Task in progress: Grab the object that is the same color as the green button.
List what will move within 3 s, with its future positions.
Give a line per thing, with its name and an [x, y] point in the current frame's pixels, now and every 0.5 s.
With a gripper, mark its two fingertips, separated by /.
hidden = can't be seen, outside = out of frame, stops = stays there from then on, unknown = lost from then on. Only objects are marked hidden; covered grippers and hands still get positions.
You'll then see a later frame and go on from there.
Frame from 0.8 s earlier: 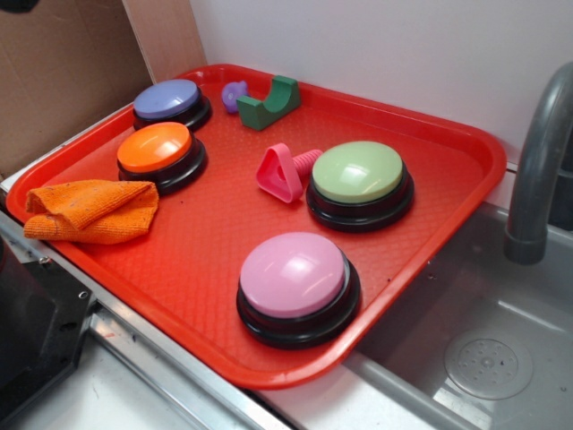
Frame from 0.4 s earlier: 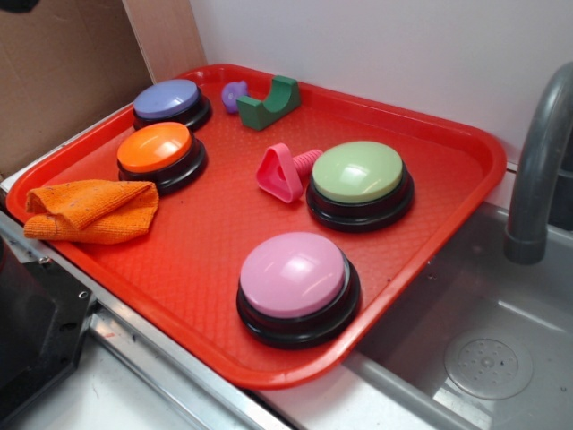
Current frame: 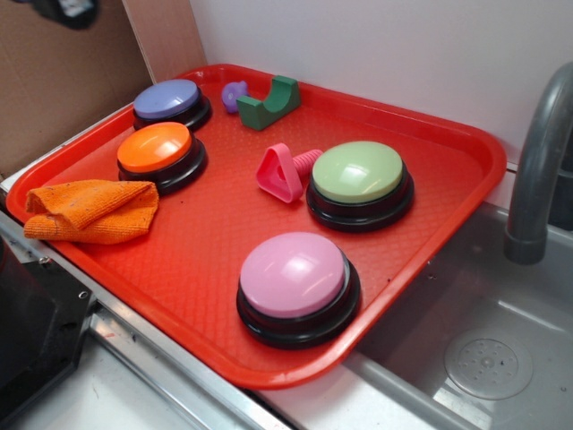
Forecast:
green arch block: [269, 104] [269, 104] [269, 104] [269, 104] [269, 104] [270, 105] [250, 64]
robot's right gripper: outside/[81, 13] [139, 19]/[187, 37] [200, 64]/[245, 79] [227, 82]/[271, 97] [237, 101]/[279, 116] [246, 110]/[279, 123] [230, 89]/[265, 99]

